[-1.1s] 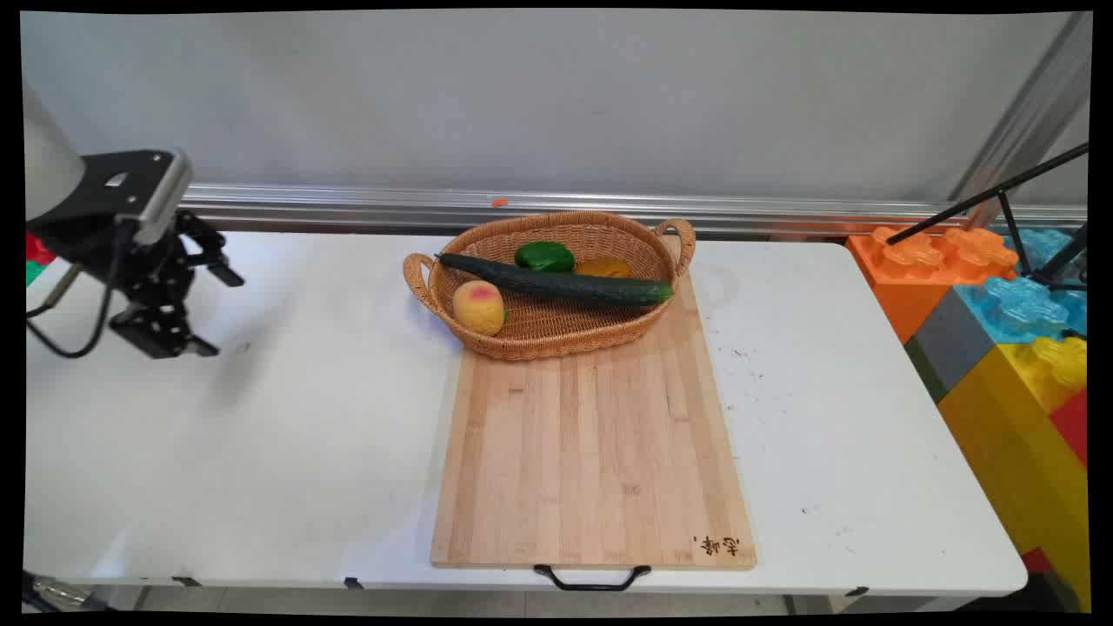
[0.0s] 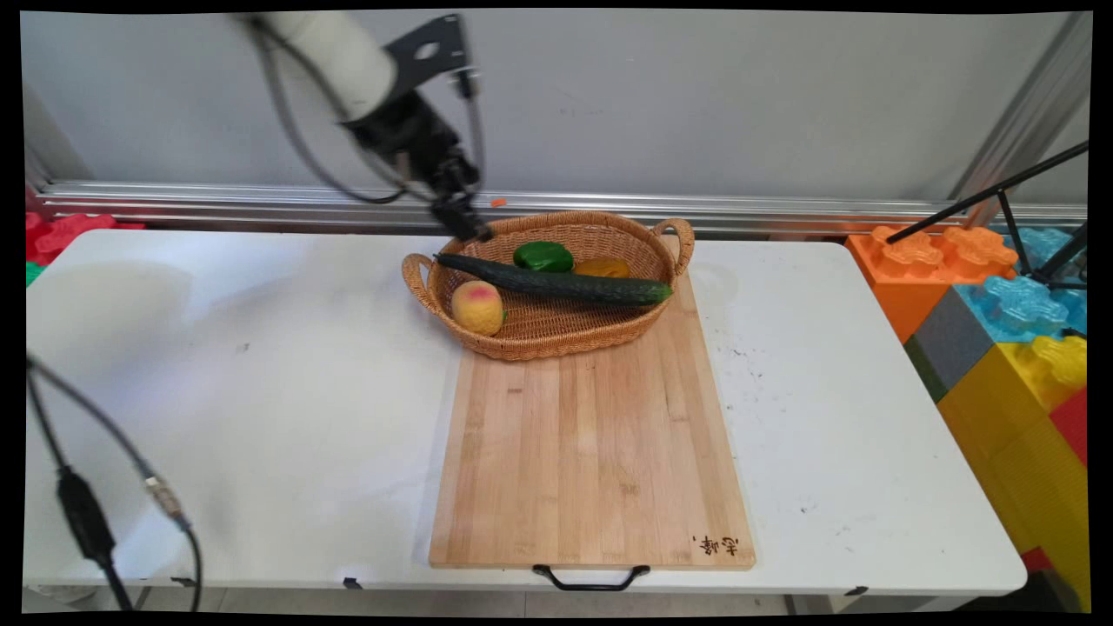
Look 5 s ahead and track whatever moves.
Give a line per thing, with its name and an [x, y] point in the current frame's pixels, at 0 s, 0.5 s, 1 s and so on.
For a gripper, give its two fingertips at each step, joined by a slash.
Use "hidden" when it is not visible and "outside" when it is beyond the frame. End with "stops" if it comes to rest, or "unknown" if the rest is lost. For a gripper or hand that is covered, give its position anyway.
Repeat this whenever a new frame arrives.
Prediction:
yellow mango: [602, 273] [602, 273] [602, 273] [602, 273] [603, 268] [609, 243] [612, 274] [614, 319] [619, 380] [624, 443] [626, 468]
robot gripper: [468, 240]/[489, 235] [561, 241]/[576, 236] [602, 256]/[610, 249] [613, 280]/[612, 263] [612, 280]/[610, 263] [624, 255]/[619, 239] [628, 289]/[624, 270] [631, 338]/[629, 314] [634, 404]/[632, 376] [638, 474]/[635, 441] [640, 499]/[637, 464]

